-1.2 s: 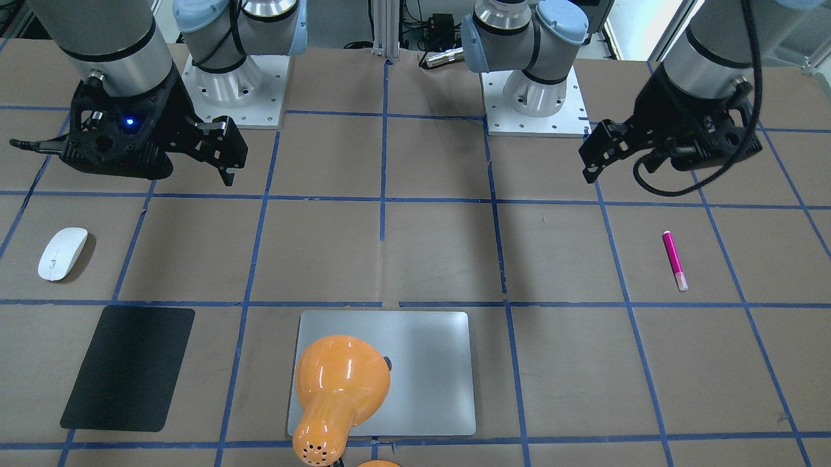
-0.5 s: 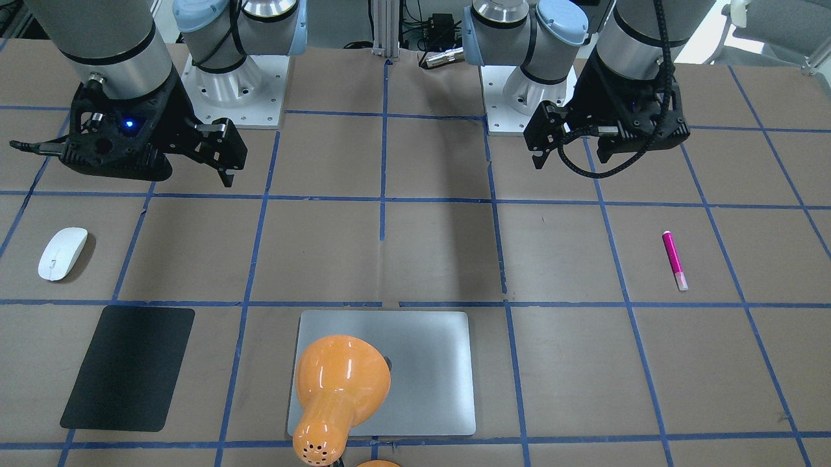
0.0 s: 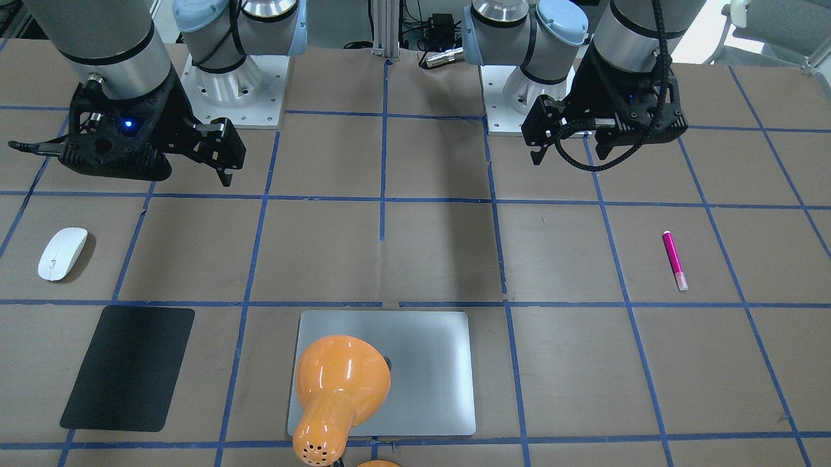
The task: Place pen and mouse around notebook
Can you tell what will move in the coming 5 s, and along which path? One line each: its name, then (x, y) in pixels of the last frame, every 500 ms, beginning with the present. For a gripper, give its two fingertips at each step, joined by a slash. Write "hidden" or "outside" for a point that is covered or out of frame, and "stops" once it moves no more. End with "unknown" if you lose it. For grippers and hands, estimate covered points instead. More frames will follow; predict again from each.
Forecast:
white computer mouse: (62, 253) (62, 253) (62, 253) (62, 253) (62, 253) (62, 253) (57, 257) (40, 269) (24, 281) (69, 320) (117, 361)
pink pen: (674, 261) (674, 261) (674, 261) (674, 261) (674, 261) (674, 261) (671, 261) (664, 260) (657, 259) (589, 259) (517, 258)
robot's left gripper: (597, 156)/(538, 160) (635, 162)/(577, 170) (666, 202)/(618, 206) (677, 234)/(633, 232) (683, 251)/(642, 247) (676, 258)/(649, 255) (670, 258)/(655, 257) (665, 256)/(658, 256) (655, 253)/(648, 254) (606, 256)/(600, 259) (522, 259)/(517, 265)
robot's right gripper: (227, 181)/(157, 175) (209, 197)/(140, 194) (89, 267)/(28, 270) (86, 257)/(35, 256) (84, 247)/(36, 245) (89, 248)/(41, 246) (91, 249)/(48, 248) (80, 251)/(49, 250) (54, 270)/(17, 269) (106, 339)/(66, 339) (146, 362)/(109, 364)

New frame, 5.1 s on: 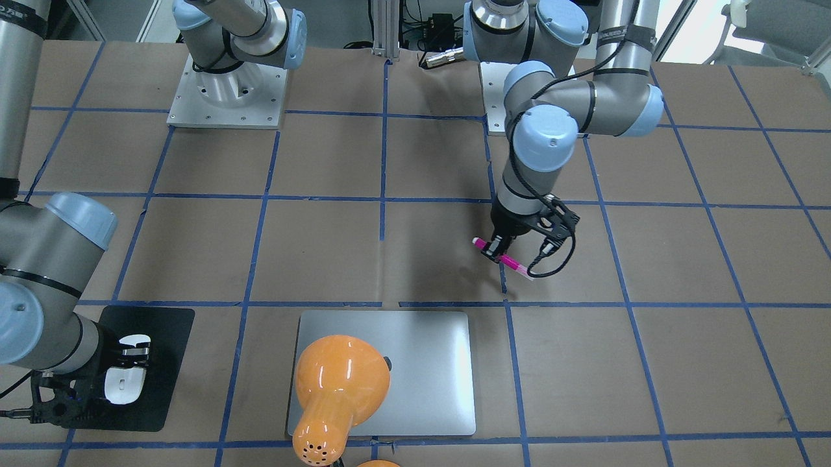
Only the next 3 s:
pink pen: (503, 258) (436, 255) (378, 251) stops
robot's left gripper: (501, 255)/(496, 261) (418, 243)/(416, 250) (372, 250)/(370, 257) (377, 237)/(369, 257) (414, 211)/(381, 243) (519, 168)/(469, 183) (589, 151)/(532, 152)
robot's right gripper: (149, 361)/(112, 364) (158, 361)/(107, 365) (132, 358)/(68, 362) (157, 306)/(83, 310) (214, 190)/(140, 191) (225, 188)/(155, 189) (227, 190)/(158, 190)

